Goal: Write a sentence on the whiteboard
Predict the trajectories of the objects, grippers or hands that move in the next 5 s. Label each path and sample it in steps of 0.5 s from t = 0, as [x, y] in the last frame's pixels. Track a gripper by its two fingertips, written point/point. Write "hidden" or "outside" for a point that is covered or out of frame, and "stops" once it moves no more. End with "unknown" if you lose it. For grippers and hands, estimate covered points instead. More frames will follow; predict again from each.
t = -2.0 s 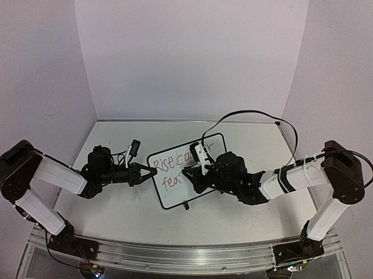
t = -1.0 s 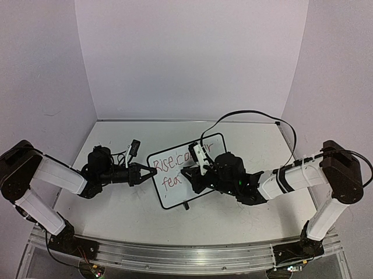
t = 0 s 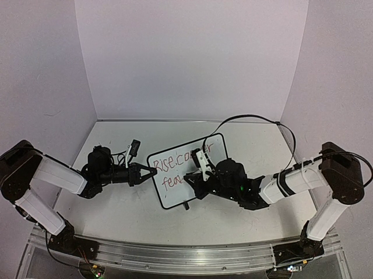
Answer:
white marker pen: [196, 173] [195, 172] [197, 168] [205, 165] [203, 165] [200, 166] [200, 168] [201, 170] [202, 172] [199, 172] [207, 169]
robot's right gripper: [186, 177]/[187, 176] [185, 176]/[187, 175] [185, 172]/[187, 171] [194, 167]/[196, 166] [191, 168]/[192, 167] [189, 168]/[190, 167] [189, 170]/[190, 170] [191, 172]/[193, 171] [191, 175]/[193, 175] [188, 175]/[189, 174] [195, 173]/[196, 172]

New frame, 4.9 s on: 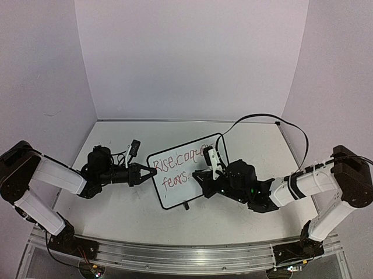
white marker pen: [206, 170] [218, 158] [229, 152] [242, 147] [254, 143] [260, 142] [255, 139] [244, 134] [224, 127] [218, 125] [216, 125]
red marker cap: hidden hidden [119, 179] [119, 179] [119, 179] [119, 179] [121, 135] [135, 115] [170, 132] [174, 134] [171, 132]
robot's left gripper: [155, 172]/[156, 172] [155, 172]/[156, 172] [152, 172]/[155, 173] [132, 161]/[141, 160] [110, 174]/[125, 169] [117, 179]/[128, 179] [116, 171]/[118, 171] [146, 100]/[146, 100] [182, 132]/[182, 133] [174, 126]/[174, 128] [174, 126]/[174, 127]
robot's right gripper: [194, 173]/[196, 173] [194, 176]/[196, 176] [216, 151]/[218, 150] [231, 138]/[233, 137] [241, 142]/[243, 142] [246, 139]/[248, 139] [244, 140]/[246, 140] [228, 129]/[229, 129] [208, 126]/[208, 125] [210, 122]/[210, 121] [207, 123]/[206, 122]

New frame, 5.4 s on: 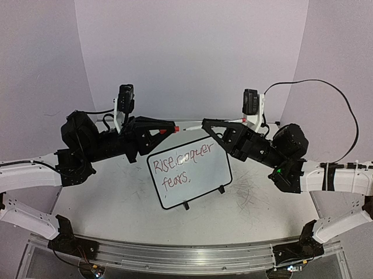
white marker pen: [214, 125] [212, 126] [212, 126] [208, 124] [192, 108] [183, 98] [220, 131] [242, 159] [259, 183] [250, 181] [248, 180]
red marker cap: [169, 130] [170, 131] [171, 131] [170, 130] [159, 113] [156, 105] [200, 139] [225, 168] [245, 194] [239, 185] [238, 184]
robot's left gripper: [174, 125]/[174, 127] [176, 127]/[175, 128] [176, 127]/[176, 128] [175, 126]/[175, 127] [171, 115]/[171, 116] [160, 100]/[160, 102] [173, 132]/[180, 145] [141, 119]/[156, 129] [144, 132]/[159, 142] [138, 126]/[154, 138] [91, 73]/[113, 70]
robot's right gripper: [205, 124]/[204, 123] [202, 126]/[201, 125] [202, 124]/[201, 123] [197, 124]/[197, 123] [176, 114]/[176, 113] [159, 101]/[158, 101] [194, 144]/[194, 144] [249, 165]/[250, 166] [250, 187]/[251, 188] [257, 171]/[269, 181] [321, 89]/[336, 100]

